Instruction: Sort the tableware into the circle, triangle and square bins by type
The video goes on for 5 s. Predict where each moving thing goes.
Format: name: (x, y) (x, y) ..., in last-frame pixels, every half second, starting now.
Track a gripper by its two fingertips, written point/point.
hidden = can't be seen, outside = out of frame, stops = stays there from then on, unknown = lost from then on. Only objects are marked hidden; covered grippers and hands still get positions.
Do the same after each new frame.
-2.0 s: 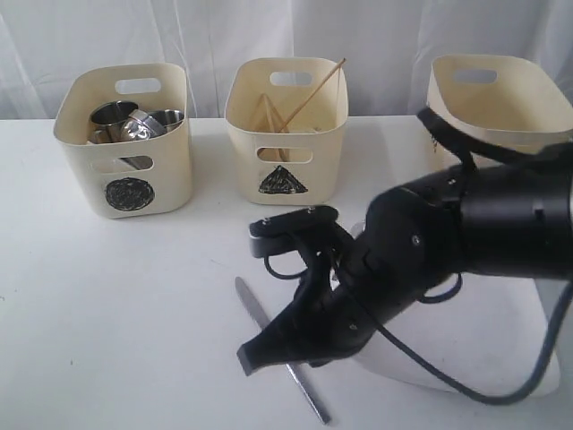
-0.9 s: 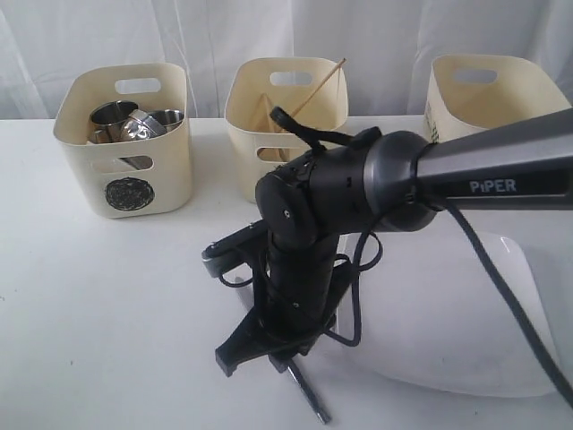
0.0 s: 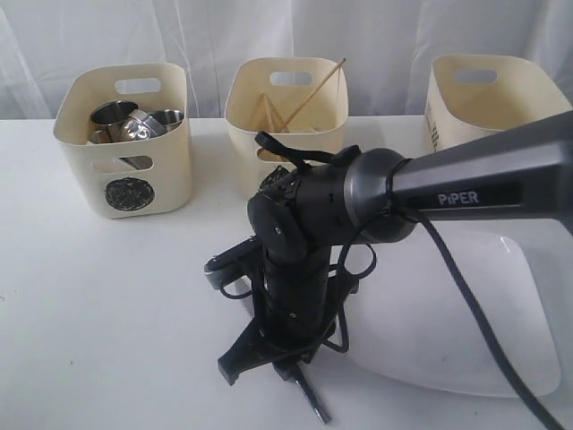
metal table knife: (280, 348) (276, 352) (243, 292) (240, 187) (282, 87) (299, 51) (298, 53) (295, 59) hidden hidden hidden
wooden chopstick: (304, 105) (304, 105) (304, 105) (304, 105) hidden (304, 105) (304, 105) (300, 114) (288, 149) stops
robot's right gripper: (278, 375)/(300, 358) (283, 373)/(292, 366) (236, 307)/(246, 301) (243, 226)/(254, 222) (284, 100)/(294, 99) (299, 72)/(308, 71) (299, 79)/(307, 78) (291, 80)/(304, 78) (319, 114)/(345, 110) (450, 292)/(481, 279) (505, 331)/(505, 331)

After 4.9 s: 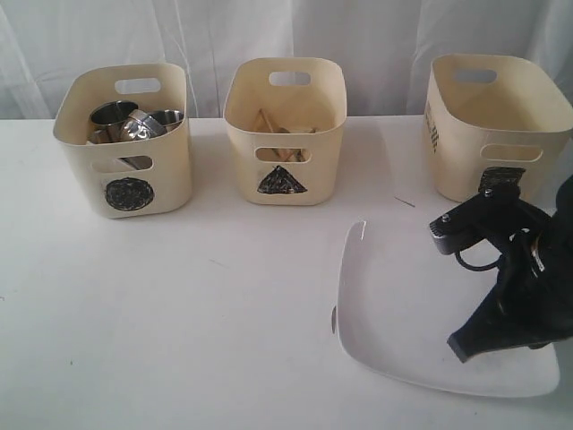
white square plate: (444, 309) (444, 309) (444, 309) (444, 309) (444, 309) (444, 309) (448, 310) (476, 313) (483, 314) stops
robot's right gripper: (511, 336)/(512, 336) (478, 327)/(478, 327) (430, 312)/(430, 312) (406, 287)/(406, 287) (412, 309)/(412, 309) (451, 310)/(451, 310) (512, 315)/(512, 315) (556, 318)/(556, 318) (562, 292)/(563, 292) (417, 229)/(417, 229) (330, 251)/(354, 246)

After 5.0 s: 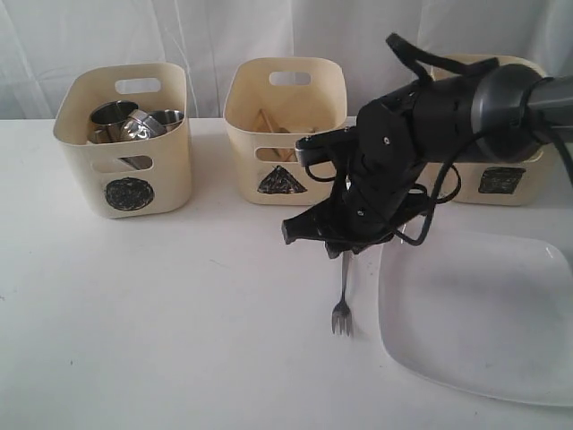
small metal fork: (344, 292) (344, 292) (344, 292) (344, 292) (344, 292) (337, 274) (321, 228) (312, 96) (302, 67) (291, 83) hidden
robot's right gripper: (330, 253)/(354, 248) (327, 269)/(351, 266) (329, 267)/(353, 268) (332, 272)/(356, 274) (333, 276)/(357, 277) (338, 279)/(344, 279) (314, 215)/(319, 216) (309, 75)/(314, 75) (298, 55)/(303, 55) (287, 68)/(293, 68) (288, 88)/(305, 86)

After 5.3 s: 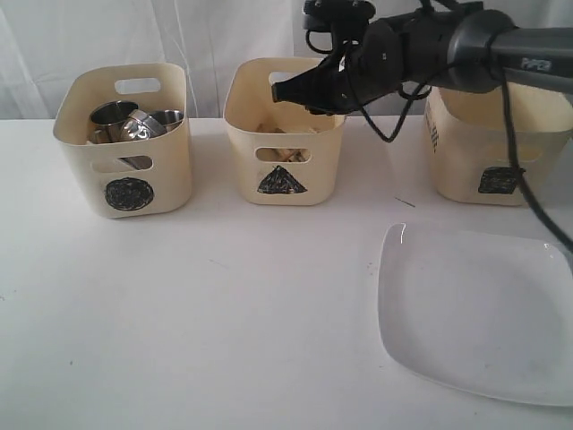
white square plate: (483, 314) (483, 314) (483, 314) (483, 314) (483, 314) (483, 314) (483, 314) (483, 314) (483, 314) (481, 306) (477, 294)
robot's right gripper: (310, 106)/(328, 105) (439, 137)/(462, 138) outside outside outside outside outside outside (561, 365)/outside (552, 373)/outside (555, 370)/(564, 377)

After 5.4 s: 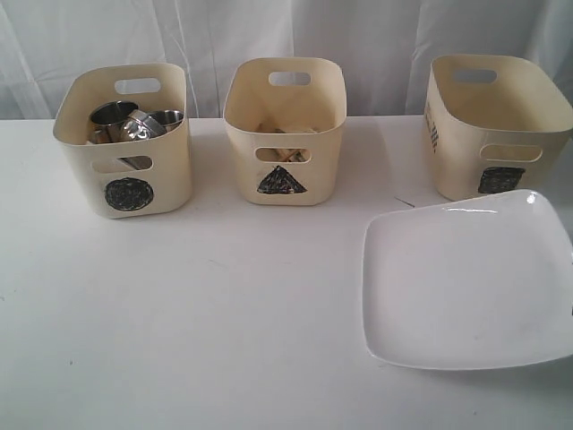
white square plate: (475, 285) (483, 272) (504, 206) (531, 118) (563, 23) (563, 18) (552, 40) (540, 63) (529, 83) (526, 95) (522, 106)

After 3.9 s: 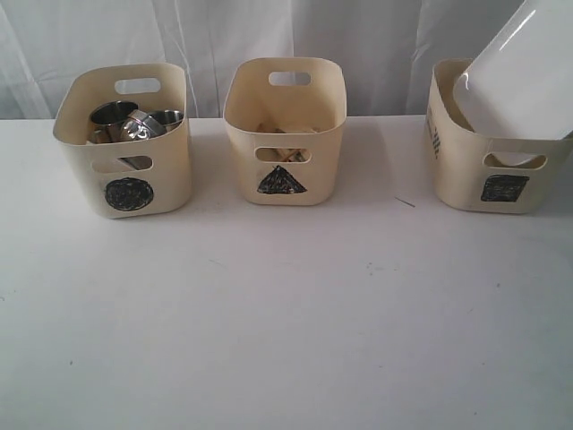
white square plate: (530, 81) (526, 92) (523, 104) (521, 108) stops

